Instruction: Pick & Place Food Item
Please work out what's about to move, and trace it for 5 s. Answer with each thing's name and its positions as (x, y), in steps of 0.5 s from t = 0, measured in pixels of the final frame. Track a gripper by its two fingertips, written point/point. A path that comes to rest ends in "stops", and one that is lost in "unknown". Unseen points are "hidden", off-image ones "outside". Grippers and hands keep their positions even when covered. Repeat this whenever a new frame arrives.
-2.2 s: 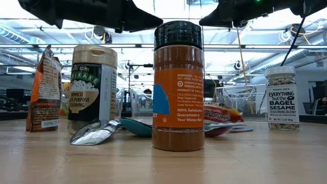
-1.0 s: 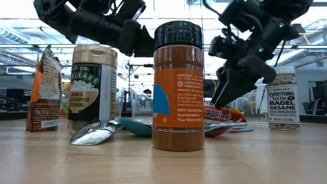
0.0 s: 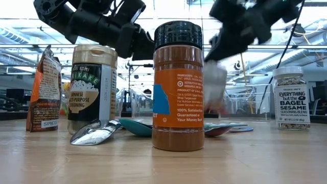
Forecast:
red Maruchan ramen packet: (208, 87) (206, 75) (205, 63) (203, 60) (202, 59) (161, 43) (129, 55) (105, 81) hidden hidden hidden
robot's left gripper: (171, 53)/(173, 56) (174, 43)/(174, 47) (175, 42)/(173, 46) (176, 35)/(176, 36) (176, 35)/(176, 35) (157, 27)/(157, 27) (122, 38)/(123, 38) (100, 69)/(100, 69) (92, 82)/(92, 82) (84, 92)/(84, 93) (85, 92)/(87, 92)
robot's right gripper: (203, 63)/(203, 63) (204, 41)/(204, 41) (202, 40)/(202, 40) (199, 36)/(199, 36) stops

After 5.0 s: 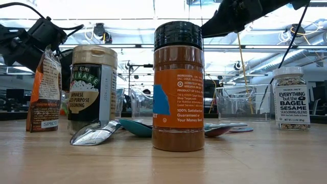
robot's left gripper: (85, 92)/(87, 92) (90, 87)/(98, 86) (82, 84)/(90, 85) (84, 78)/(92, 79) (94, 67)/(99, 63) (105, 33)/(103, 21) (105, 28)/(102, 15) (105, 28)/(102, 15) stops
robot's right gripper: (197, 35)/(196, 36) (197, 35)/(196, 36) (197, 35)/(196, 36) (197, 35)/(197, 36) (201, 26)/(200, 28) (210, 6)/(207, 10) (209, 5)/(207, 9) outside outside/(237, 10) (307, 48)/(294, 54) outside/(319, 109)

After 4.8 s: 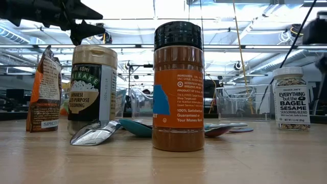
white-lidded bagel seasoning jar: (291, 99) (291, 99) (285, 99) (279, 99) (273, 100) (263, 99) (250, 77) (202, 50) hidden hidden hidden
robot's left gripper: (106, 30)/(103, 17) (106, 30)/(103, 17) (106, 30)/(103, 17) (106, 30)/(103, 17) (106, 31)/(103, 17) (106, 31)/(103, 17) (107, 34)/(106, 21) (136, 25)/(136, 12) (173, 35)/(174, 26) (182, 50)/(183, 43) (185, 46)/(184, 37)
robot's right gripper: outside/(319, 91) (324, 121)/(308, 120) (294, 102)/(283, 102) (293, 112)/(280, 113) (280, 119)/(271, 118) (266, 117)/(264, 116) (253, 99)/(252, 98) (203, 72)/(201, 74) (192, 74)/(191, 75) (190, 81)/(189, 82) (189, 80)/(188, 81)

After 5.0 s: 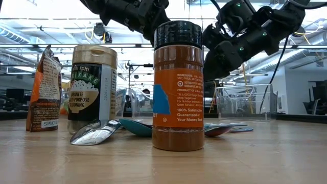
white-lidded bagel seasoning jar: hidden hidden hidden hidden hidden hidden hidden (155, 55) (153, 74) (149, 92) (145, 98)
robot's left gripper: (185, 46)/(184, 37) (182, 50)/(184, 43) (185, 45)/(186, 40) (184, 46)/(190, 33) (184, 47)/(188, 38) (184, 47)/(186, 40) (181, 39)/(183, 32) (160, 29)/(164, 24) (150, 69)/(155, 67) (148, 84)/(154, 83) (143, 90)/(149, 89)
robot's right gripper: (189, 80)/(188, 81) (186, 74)/(185, 75) (187, 74)/(186, 75) (188, 75)/(187, 77) (188, 75)/(187, 77) (189, 76)/(187, 78) (197, 73)/(194, 77) (208, 50)/(204, 58) (204, 46)/(202, 53) (204, 47)/(202, 53) (203, 49)/(202, 55)

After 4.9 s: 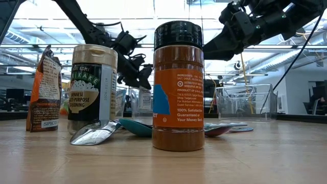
robot's left gripper: (144, 89)/(150, 88) (141, 92)/(148, 91) (140, 93)/(148, 91) (141, 91)/(148, 90) (136, 70)/(144, 68) (133, 48)/(138, 43) (110, 29)/(111, 21) (107, 27)/(107, 17) (111, 33)/(110, 23) stops
robot's right gripper: (203, 49)/(202, 55) (203, 49)/(202, 55) (203, 49)/(202, 55) (203, 49)/(202, 55) (203, 49)/(202, 55) (203, 51)/(202, 57) (204, 52)/(204, 59) (228, 12)/(211, 29) outside/(271, 4) outside outside

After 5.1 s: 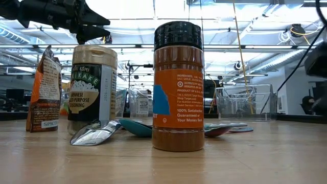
purple-labelled spice jar: hidden hidden hidden hidden hidden hidden (305, 79) (252, 69) (199, 60) (197, 66) (197, 66)
robot's left gripper: (111, 33)/(111, 23) (111, 33)/(111, 23) (111, 33)/(111, 23) (111, 33)/(111, 23) (111, 34)/(111, 23) (111, 34)/(111, 23) (111, 34)/(111, 23) (120, 36)/(120, 22) (159, 32)/(160, 19) (188, 51)/(191, 42) (200, 61)/(205, 53)
robot's right gripper: outside outside outside outside/(324, 114) outside outside outside/(307, 112) (225, 9)/(216, 21) (198, 72)/(197, 77) (196, 81)/(194, 85) (196, 82)/(194, 86)

